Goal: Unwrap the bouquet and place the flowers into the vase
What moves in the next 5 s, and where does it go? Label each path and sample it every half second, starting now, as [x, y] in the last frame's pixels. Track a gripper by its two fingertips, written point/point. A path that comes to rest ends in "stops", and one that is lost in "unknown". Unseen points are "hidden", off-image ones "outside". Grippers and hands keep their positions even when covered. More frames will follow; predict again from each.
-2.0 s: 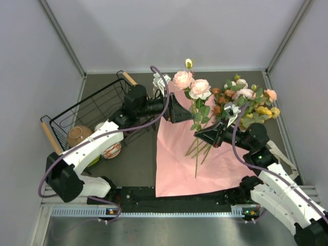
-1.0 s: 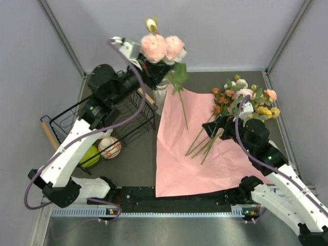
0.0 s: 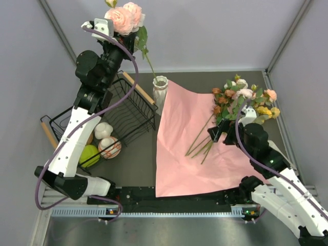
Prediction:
pale pink rose stem: [133, 33] [141, 45] [149, 57] [155, 67] [151, 63] stops
pale pink rose stem: [233, 112] [233, 112] [233, 112] [233, 112] [233, 112] [233, 112] [233, 112] [232, 111] [231, 95] [210, 84] [175, 99]
robot's left gripper: [134, 31]/[134, 31] [152, 54]/[152, 54] [156, 65]/[156, 65] [152, 67]/[158, 69] [141, 74]/[158, 74] [155, 111]/[165, 114] [179, 143]/[187, 148] [181, 143]/[189, 148] [179, 139]/[188, 144] [177, 125]/[186, 131] [181, 115]/[187, 118]
robot's right gripper: [209, 129]/[225, 130] [207, 132]/[224, 133] [205, 135]/[221, 136] [204, 135]/[220, 136] [204, 132]/[220, 136] [230, 127]/[238, 134] [228, 122]/[231, 125] [226, 121]/[227, 122] [233, 108]/[233, 108] [202, 108]/[202, 108] [182, 131]/[182, 131]

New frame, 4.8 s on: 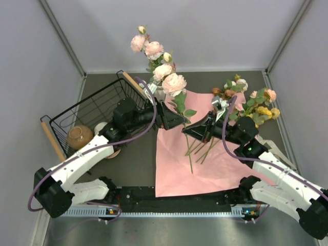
pale pink rose stem: [153, 61] [153, 61] [153, 61] [153, 61] [153, 61] [153, 61] [153, 61] [163, 62] [171, 67] stops
pale pink rose stem: [175, 98] [174, 101] [151, 64] [128, 27] [129, 26] [135, 31] [146, 56] [148, 64] [146, 70] stops
robot's left gripper: [179, 116]/[187, 119] [186, 113]/[186, 113] [161, 61]/[161, 61] [138, 34]/[138, 34] [142, 32]/[142, 32] [146, 36]/[146, 36] [154, 66]/[154, 66] [155, 72]/[155, 72] [149, 75]/[158, 77] [137, 80]/[154, 80] [135, 110]/[148, 114]
robot's right gripper: [183, 129]/[183, 129] [181, 134]/[181, 133] [196, 127]/[211, 125] [199, 131]/[215, 128] [199, 132]/[214, 129] [199, 133]/[214, 131] [198, 135]/[214, 134] [198, 136]/[213, 134] [197, 136]/[212, 135] [208, 132]/[224, 137] [226, 130]/[232, 135]

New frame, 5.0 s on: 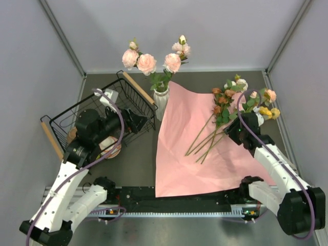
peach rose stem: [250, 115] [249, 113] [244, 108] [224, 94] [203, 80] [166, 59] [124, 35] [107, 23] [111, 22] [122, 26] [136, 37]
robot's left gripper: [136, 112]/[149, 116] [156, 130]/[163, 131] [165, 131]/[172, 134] [187, 123]/[193, 126] [210, 91]/[215, 94] [203, 85]/[203, 85] [129, 35]/[129, 35] [133, 29]/[133, 29] [128, 22]/[128, 22] [130, 22]/[130, 22] [150, 45]/[150, 45]
robot's right gripper: [225, 130]/[230, 135] [220, 139]/[221, 140] [229, 130]/[229, 130] [218, 127]/[218, 126] [214, 138]/[214, 138] [213, 136]/[220, 131] [216, 130]/[228, 129] stops

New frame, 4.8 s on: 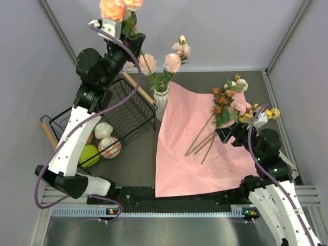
peach rose stem: [130, 30] [148, 52] [149, 56] [150, 58] [148, 62] [146, 65] [146, 65] [146, 65] [146, 65] [142, 67] [139, 68]
yellow rose stem: [249, 124] [249, 124] [249, 124] [249, 124] [249, 124] [249, 124] [246, 120] [247, 120] [265, 98] [234, 82] [200, 66]
robot's left gripper: [143, 34]/[143, 34] [157, 64]/[157, 64] [159, 69]/[159, 69] [151, 72]/[163, 76] [144, 85]/[159, 88] [150, 118]/[157, 122] [154, 122]/[159, 126] [158, 125]/[163, 128] [162, 122]/[169, 126] [183, 116]/[189, 121] [192, 114]/[192, 115]
robot's right gripper: [216, 129]/[229, 130] [216, 130]/[228, 131] [214, 132]/[226, 134] [216, 134]/[229, 141] [221, 133]/[229, 139] [218, 131]/[223, 136] [219, 133]/[219, 134] [219, 133]/[219, 134] [234, 121]/[235, 121] [193, 138]/[193, 137] [184, 144]/[184, 144]

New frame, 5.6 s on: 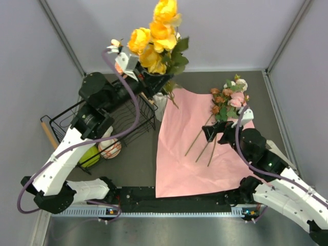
peach rose stem: [135, 70] [135, 63] [132, 61] [131, 59] [130, 56] stops
yellow rose stem: [161, 49] [160, 39] [158, 38] [159, 46] [160, 53] [159, 58] stops
deep pink rose stem: [228, 117] [228, 117] [228, 117] [228, 117] [228, 117] [228, 117] [228, 117] [228, 117] [235, 104] [221, 92] [189, 108]
robot's left gripper: [173, 73]/[173, 73] [162, 52]/[163, 52] [160, 52]/[161, 52] [162, 65]/[162, 65] [161, 69]/[162, 70] [152, 72]/[165, 74] [153, 87]/[167, 92] [158, 127]/[166, 132] [161, 129]/[169, 134] [176, 127]/[181, 132] [195, 117]/[198, 122]
robot's right gripper: [203, 126]/[220, 125] [209, 126]/[226, 126] [209, 126]/[226, 126] [208, 128]/[225, 129] [208, 128]/[225, 129] [205, 130]/[222, 132] [214, 130]/[224, 136] [210, 133]/[214, 135] [220, 125]/[220, 125] [212, 125]/[212, 124] [191, 150]/[191, 150]

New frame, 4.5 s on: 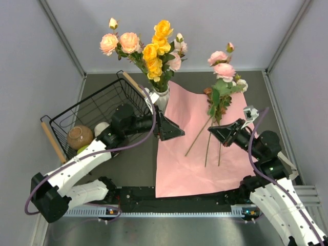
deep pink rose stem: [219, 91] [189, 108] [175, 98] [135, 57] [142, 53] [149, 48] [152, 56] [155, 65] [157, 74] [156, 76] [155, 78]
rust brown flower stem: [217, 113] [217, 113] [217, 113] [217, 113] [217, 113] [217, 113] [217, 113] [217, 113] [217, 113] [222, 109] [226, 104]
robot's left gripper: [179, 127]/[184, 132] [196, 117]/[198, 120] [191, 107]/[191, 107] [154, 58]/[154, 58] [152, 44]/[152, 44] [160, 53]/[160, 53] [164, 65]/[164, 65] [166, 74]/[166, 74] [159, 78]/[170, 82] [149, 87]/[163, 91] [158, 121]/[166, 126]
robot's right gripper: [209, 128]/[209, 128] [190, 151]/[190, 151] [189, 147]/[197, 137] [207, 131]/[224, 131] [208, 132]/[225, 132] [208, 132]/[225, 132] [207, 133]/[224, 133] [205, 134]/[222, 134] [204, 134]/[221, 135] [215, 134]/[230, 140] [218, 135]/[221, 136]

